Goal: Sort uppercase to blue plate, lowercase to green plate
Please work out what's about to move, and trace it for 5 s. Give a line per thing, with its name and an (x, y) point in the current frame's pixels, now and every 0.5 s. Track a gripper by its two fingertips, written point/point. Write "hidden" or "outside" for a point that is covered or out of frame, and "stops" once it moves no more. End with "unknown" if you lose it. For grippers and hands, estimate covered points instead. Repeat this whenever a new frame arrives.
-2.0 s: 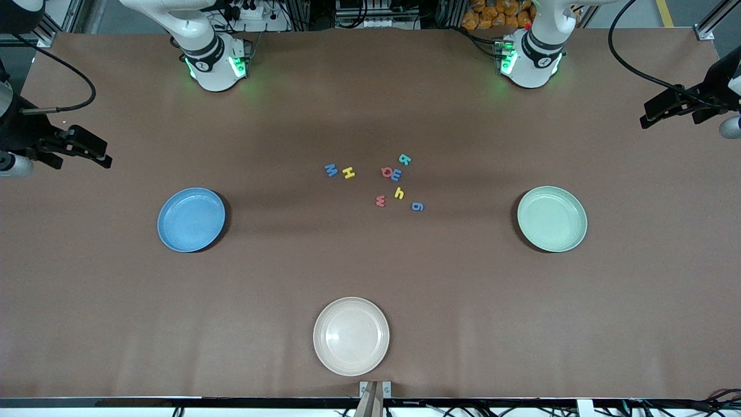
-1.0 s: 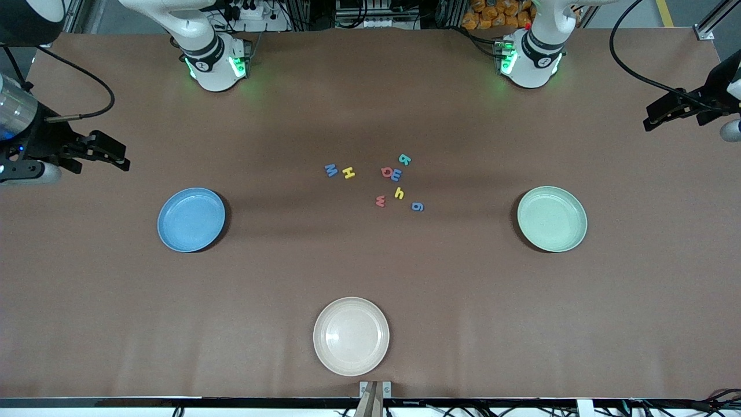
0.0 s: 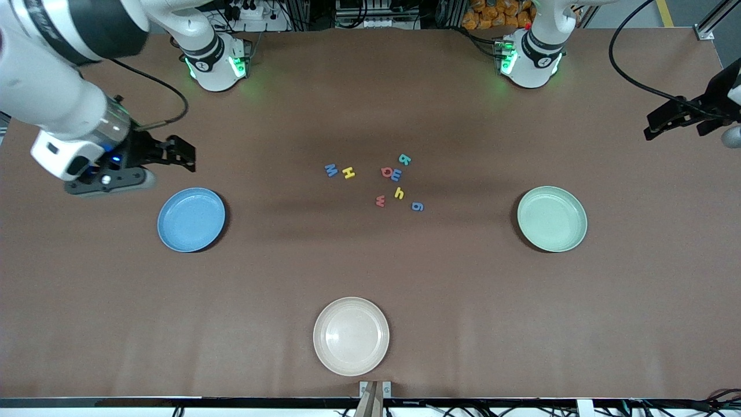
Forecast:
robot's left gripper: (648, 137)/(697, 132) (623, 150)/(667, 146) (603, 158)/(645, 156) (593, 161)/(634, 159) (589, 164)/(629, 162) (582, 168)/(622, 167) (577, 176)/(616, 175) (563, 177)/(602, 177) (558, 181)/(596, 182) (557, 183)/(595, 184) (538, 180)/(576, 182)
robot's right gripper: (148, 175)/(191, 168) (194, 183)/(234, 177) (285, 173)/(320, 167) (305, 165)/(335, 156) (317, 164)/(341, 154) (323, 165)/(345, 156) (322, 166)/(343, 157) (323, 169)/(342, 160) (323, 171)/(339, 163) (322, 174)/(331, 169) (257, 197)/(269, 194)

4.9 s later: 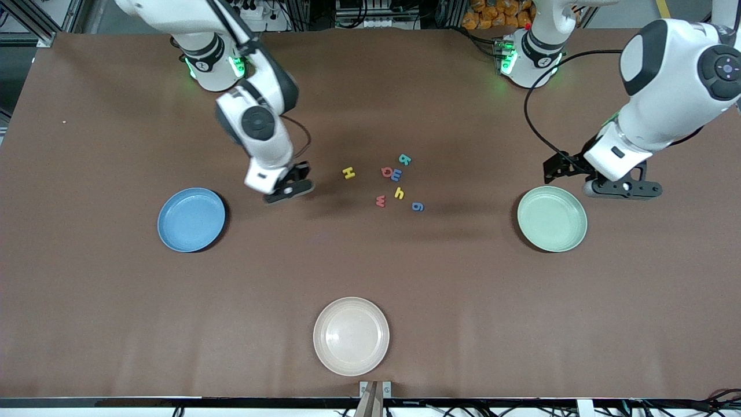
robot's left gripper: (546, 181)/(584, 183) (513, 181)/(550, 184) (466, 184)/(501, 192) (441, 191)/(474, 199) (428, 197)/(459, 204) (429, 199)/(460, 207) (416, 199)/(446, 205) (406, 203)/(435, 209) stops
robot's right gripper: (281, 190)/(292, 186) (184, 213)/(197, 212) (158, 214)/(184, 212) (179, 210)/(216, 204) (287, 180)/(322, 175) (333, 174)/(361, 168) (337, 176)/(362, 170) (341, 177)/(361, 172) (345, 178)/(356, 174) (331, 189)/(341, 187) (249, 216)/(261, 215)

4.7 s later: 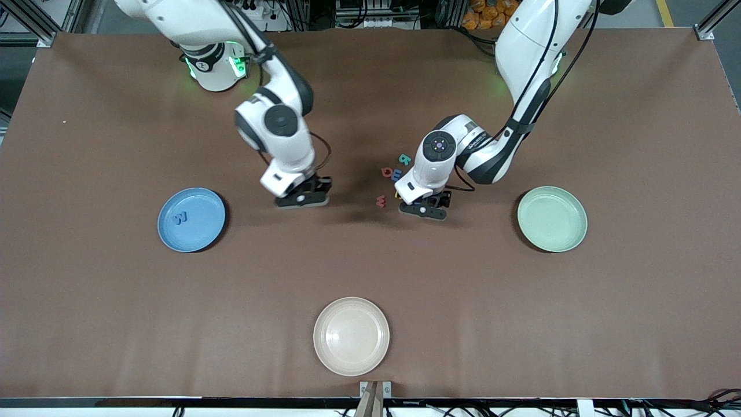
robot's left gripper: (407, 201)/(435, 206) (406, 201)/(433, 207) (406, 202)/(431, 208) (407, 202)/(431, 208) (408, 203)/(429, 209) (410, 204)/(425, 209) (412, 205)/(424, 209) (431, 211)/(442, 215) (498, 222)/(511, 227) (554, 221)/(567, 227) (546, 216)/(558, 220)
robot's right gripper: (305, 201)/(317, 200) (213, 224)/(226, 222) (181, 224)/(193, 221) (167, 224)/(198, 217) (155, 223)/(191, 214) (154, 221)/(190, 212) (166, 216)/(204, 208) (192, 209)/(229, 206) (262, 183)/(299, 183) (352, 175)/(385, 168) (371, 177)/(397, 165)

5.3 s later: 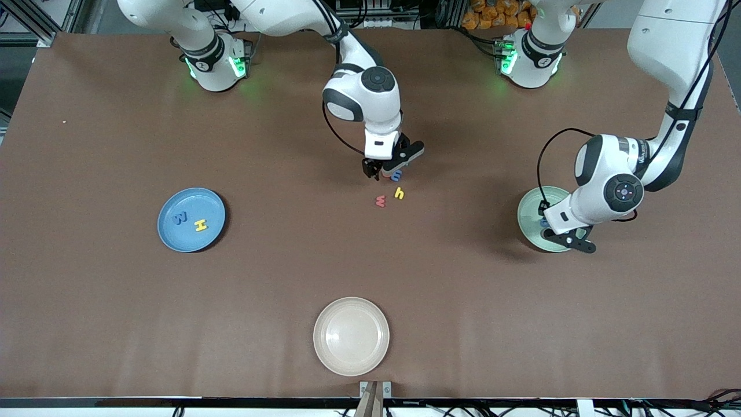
red letter Q: (387, 173) (387, 173) (387, 173) (387, 173) (386, 174) (386, 176) hidden hidden (180, 221) (193, 217) (200, 214)
robot's left gripper: (546, 217)/(560, 222) (544, 218)/(570, 226) (543, 220)/(573, 229) (541, 221)/(566, 229) (509, 214)/(534, 222) (488, 210)/(512, 217) (467, 207)/(491, 214) (433, 203)/(457, 210) (402, 191)/(425, 200) (392, 190)/(414, 200) (389, 188)/(410, 197)
robot's right gripper: (377, 178)/(399, 164) (377, 179)/(393, 163) (374, 182)/(388, 166) (376, 181)/(388, 167) (381, 178)/(388, 171) (369, 187)/(377, 180) (290, 209)/(301, 202) (182, 224)/(195, 219) (171, 220)/(183, 216) (182, 217)/(197, 212) (169, 221)/(198, 212)

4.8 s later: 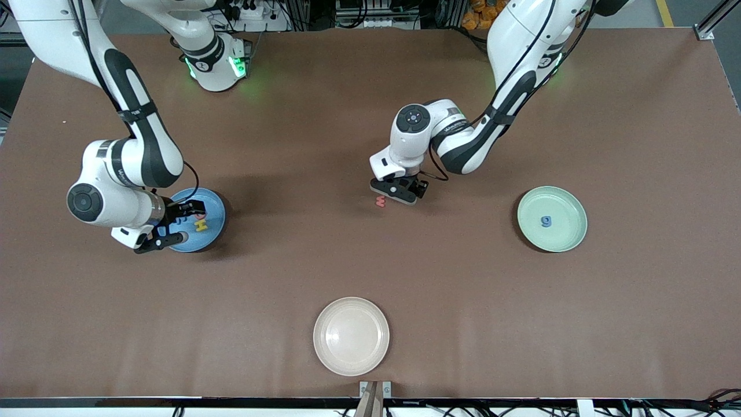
robot's left gripper: (389, 188)/(411, 197) (390, 189)/(410, 197) (391, 190)/(410, 197) (392, 191)/(405, 196) (393, 192)/(400, 195) (407, 202)/(414, 205) (464, 215)/(473, 217) (535, 214)/(544, 217) (549, 209)/(557, 212) (547, 207)/(571, 213) (545, 209)/(576, 215)
robot's right gripper: (175, 219)/(201, 211) (158, 223)/(190, 212) (140, 223)/(175, 212) (128, 211)/(165, 199) (121, 193)/(160, 184) (107, 180)/(148, 171) (83, 173)/(127, 166) (119, 166)/(163, 161) (281, 166)/(320, 158) (378, 161)/(405, 147) (390, 157)/(407, 144)

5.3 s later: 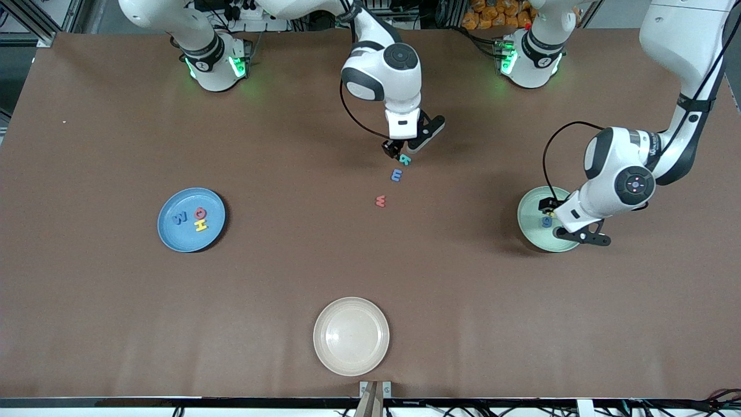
robot's left gripper: (546, 211)/(578, 216) (556, 218)/(589, 221) (563, 222)/(596, 223) (564, 223)/(597, 223) (561, 223)/(593, 223) (560, 223)/(592, 222) (557, 223)/(589, 223) (556, 223)/(588, 223) (553, 225)/(585, 225) (547, 226)/(575, 225) (510, 218)/(538, 218)
robot's right gripper: (397, 158)/(410, 146) (396, 159)/(408, 146) (399, 159)/(411, 145) (401, 160)/(413, 146) (401, 161)/(412, 147) (401, 162)/(412, 147) (402, 164)/(413, 150) (403, 164)/(411, 153) (406, 163)/(410, 157) (391, 159)/(397, 153) (273, 172)/(283, 166)

